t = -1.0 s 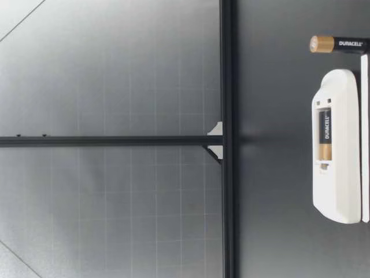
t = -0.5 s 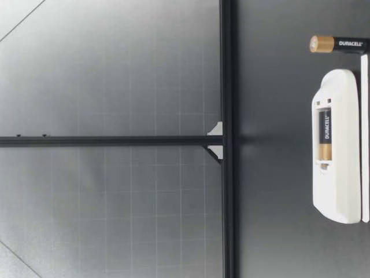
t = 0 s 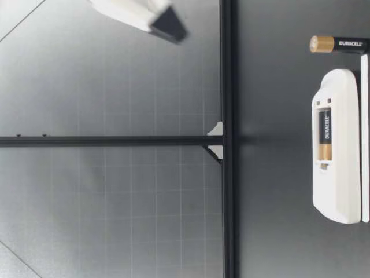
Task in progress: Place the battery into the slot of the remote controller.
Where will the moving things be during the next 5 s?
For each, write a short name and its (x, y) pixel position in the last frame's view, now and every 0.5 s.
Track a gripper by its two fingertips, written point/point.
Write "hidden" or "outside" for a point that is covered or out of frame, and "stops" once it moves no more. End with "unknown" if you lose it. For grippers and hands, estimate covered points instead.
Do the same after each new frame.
black and copper Duracell battery: (340, 45) (340, 45) (340, 45) (340, 45) (340, 45) (293, 74) (251, 105) (277, 114) (302, 123) (313, 127) (320, 130)
robot's left gripper: outside outside outside outside outside outside (221, 224)/(221, 224) (284, 198)/(284, 198) (307, 199)/(307, 199) (310, 197)/(310, 197) (309, 197)/(309, 197)
robot's right gripper: (152, 31)/(152, 31) (234, 43)/(225, 49) (280, 38)/(259, 49) (312, 38)/(286, 49) (309, 43)/(294, 49) (279, 50)/(272, 53) (211, 93)/(208, 94) (256, 108)/(251, 108) (272, 110)/(266, 109) (287, 108)/(280, 108) (298, 107)/(291, 107)

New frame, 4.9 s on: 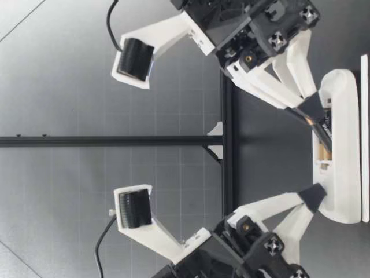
black and copper Duracell battery: (319, 130) (325, 127) (326, 128) (326, 128) (326, 128) (328, 131) (329, 133) stops
robot's left gripper: (309, 196)/(309, 196) (309, 197)/(309, 197) (309, 197)/(309, 197) (309, 196)/(309, 196) (309, 196)/(309, 196) (309, 197)/(309, 197) (309, 197)/(309, 197) (277, 150)/(277, 150) (312, 127)/(312, 127) (268, 136)/(268, 136) (171, 172)/(171, 172)
robot's right gripper: (295, 109)/(288, 109) (307, 108)/(291, 107) (256, 116)/(250, 106) (240, 88)/(250, 79) (268, 92)/(271, 90) (285, 100)/(287, 98) (300, 103)/(301, 101) (247, 75)/(248, 73) (241, 58)/(242, 56) (206, 72)/(207, 71) (157, 93)/(157, 94)

